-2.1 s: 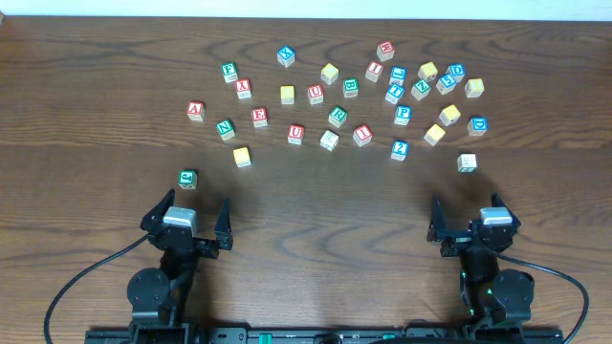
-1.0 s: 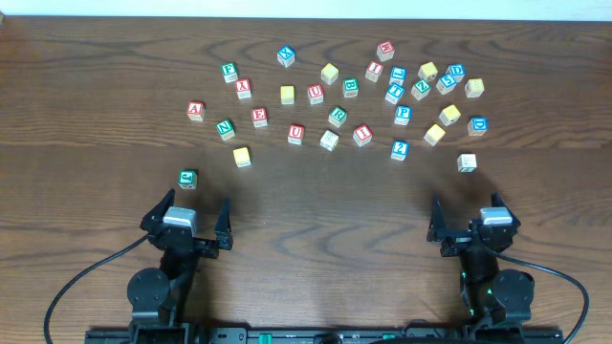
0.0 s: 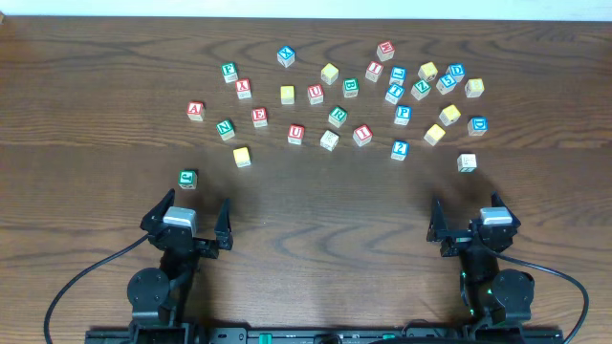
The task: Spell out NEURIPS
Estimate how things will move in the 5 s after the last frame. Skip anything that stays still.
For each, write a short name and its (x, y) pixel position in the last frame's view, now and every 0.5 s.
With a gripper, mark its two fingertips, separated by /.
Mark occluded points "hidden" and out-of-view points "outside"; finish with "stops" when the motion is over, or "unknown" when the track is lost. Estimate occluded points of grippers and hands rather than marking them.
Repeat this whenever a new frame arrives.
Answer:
robot's left gripper: (175, 191)/(225, 199) (175, 191)/(225, 199) (175, 192)/(224, 197) (168, 161)/(218, 162) (170, 129)/(220, 124) (171, 130)/(220, 125) (168, 120)/(218, 113) (174, 112)/(220, 97) (180, 114)/(223, 96) (189, 124)/(232, 109) (193, 132)/(234, 118)

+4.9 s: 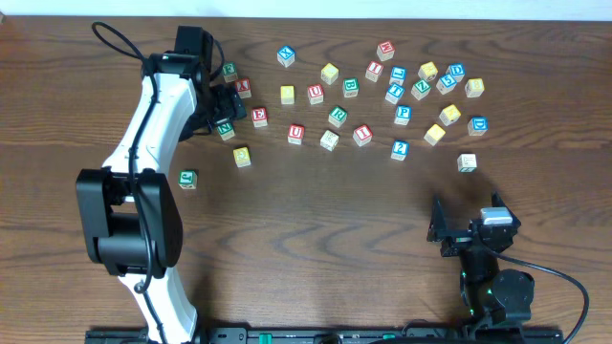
robot's left gripper: (192, 130)/(233, 116) (195, 125)/(236, 111) (205, 134)/(244, 121) (207, 131)/(244, 119) (206, 133)/(240, 122) (204, 133)/(239, 122) (203, 130)/(238, 118) (202, 134)/(237, 123) (204, 138)/(237, 128) (211, 135)/(237, 126) (214, 138)/(234, 131)

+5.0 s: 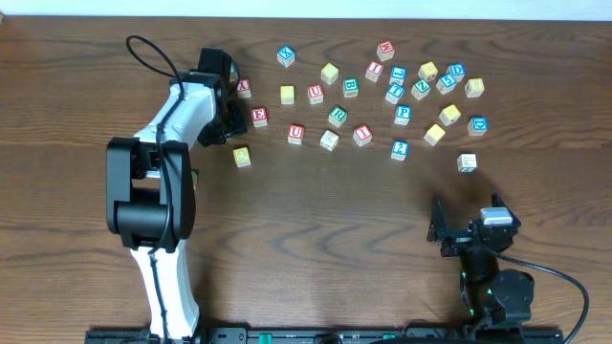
robot's left gripper: (214, 138)/(234, 131) (217, 135)/(232, 130) (219, 134)/(234, 129) (220, 133)/(232, 129) (220, 133)/(232, 129) (211, 107)/(223, 103) (203, 116)/(216, 114) (243, 152)/(256, 153) (243, 191)/(256, 191) (246, 193)/(258, 192) (252, 196)/(264, 196)

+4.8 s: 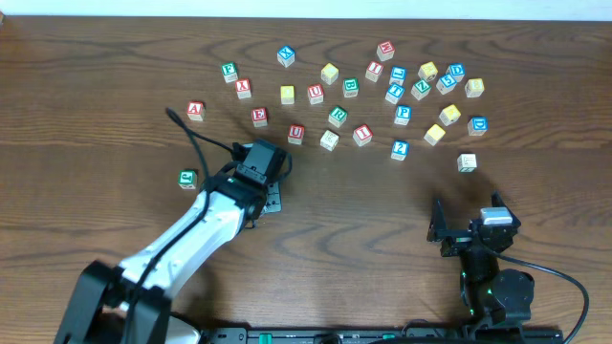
robot's left gripper: (250, 194)/(262, 194) (254, 195)/(265, 194) (256, 192)/(267, 192) (260, 192)/(271, 192) (260, 192)/(272, 191) (259, 194)/(277, 194) (258, 195)/(277, 195) (259, 184)/(279, 184) (256, 161)/(281, 162) (232, 121)/(261, 121) (230, 108)/(262, 109)

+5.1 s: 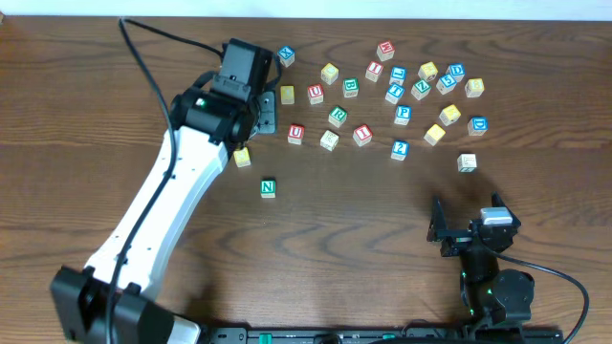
robot's left gripper: (232, 106)/(265, 107) (221, 101)/(251, 99) (224, 96)/(254, 94) (229, 95)/(257, 92) (230, 95)/(258, 92) (238, 110)/(263, 108) (240, 111)/(264, 109) (244, 113)/(268, 110) (245, 117)/(268, 115) stops

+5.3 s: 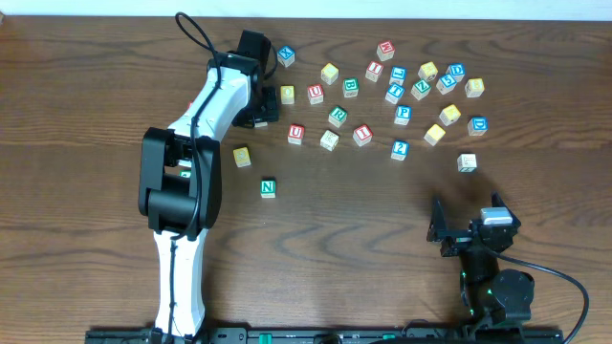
robot's left gripper: (247, 118)/(268, 116) (250, 118)/(265, 116) (251, 118)/(264, 117) (252, 118)/(263, 117) (251, 108)/(261, 107) (241, 87)/(253, 86) (259, 90)/(273, 91) (267, 158)/(280, 159) (276, 179)/(288, 179) (280, 185)/(292, 185) (282, 184)/(293, 184)

